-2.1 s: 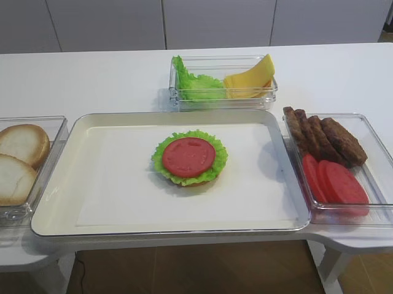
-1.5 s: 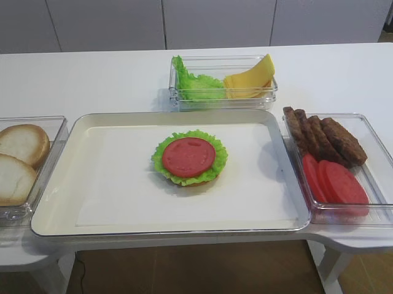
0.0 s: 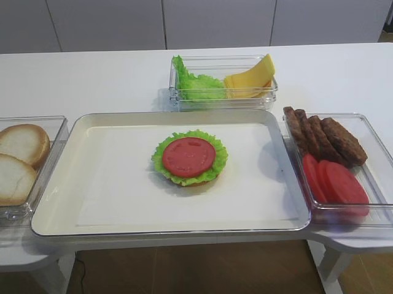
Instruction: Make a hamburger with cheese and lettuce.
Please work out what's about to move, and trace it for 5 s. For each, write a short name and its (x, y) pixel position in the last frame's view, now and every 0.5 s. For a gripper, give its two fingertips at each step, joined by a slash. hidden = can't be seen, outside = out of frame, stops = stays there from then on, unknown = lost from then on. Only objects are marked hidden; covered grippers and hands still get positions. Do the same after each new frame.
brown meat patty: (296, 130) (296, 130) (296, 130) (296, 130) (296, 130) (297, 130) (298, 129) (294, 117) (288, 100) (272, 82) (237, 93)
robot's right gripper: outside outside (310, 41)/(343, 44) (265, 90)/(294, 83) (268, 119)/(295, 111) (277, 120)/(295, 114) (284, 117)/(291, 115) (282, 101)/(288, 99) (283, 77)/(290, 76) (270, 52)/(277, 51) (231, 63)/(238, 62)

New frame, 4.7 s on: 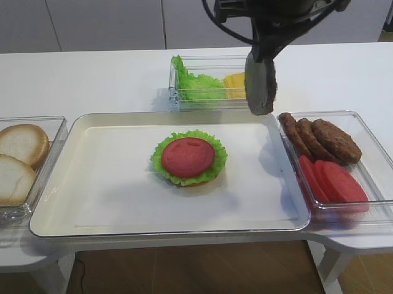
brown meat patty: (260, 83) (225, 98) (216, 109) (208, 118) (206, 123) (204, 124) (201, 127) (198, 130) (198, 125) (193, 116) (183, 112)
bun with lettuce and tomato: (189, 159) (189, 159) (189, 159) (189, 159) (189, 159) (188, 160) (184, 162) (181, 163) stops
robot's right gripper: (257, 56)/(264, 55) (216, 77)/(222, 75) (196, 101)/(201, 98) (199, 99)/(204, 95) (196, 104)/(201, 101) (193, 106)/(198, 103) (190, 109)/(195, 106) (187, 110)/(193, 107) (187, 109)/(193, 106) (186, 89)/(192, 85) (167, 92)/(171, 87)

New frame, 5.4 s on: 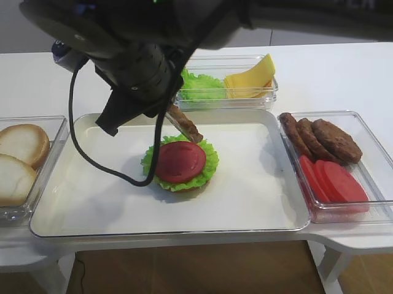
brown meat patty: (180, 121) (183, 123) (188, 124) (190, 126) (190, 128) (190, 129) (186, 136) (182, 146) (179, 153) stops
robot's right gripper: (162, 105)/(166, 100) (163, 108)/(167, 103) (170, 109)/(174, 104) (172, 114)/(176, 109) (172, 115)/(176, 110) (172, 115)/(176, 110) (165, 124)/(179, 109) (155, 141)/(177, 117) (150, 144)/(175, 118) (188, 95)/(212, 83) (303, 54)/(328, 55)

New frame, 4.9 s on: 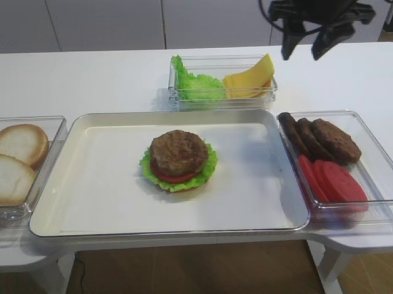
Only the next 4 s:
robot's right gripper: (285, 58)/(311, 57) (346, 37)/(373, 39) outside outside stops

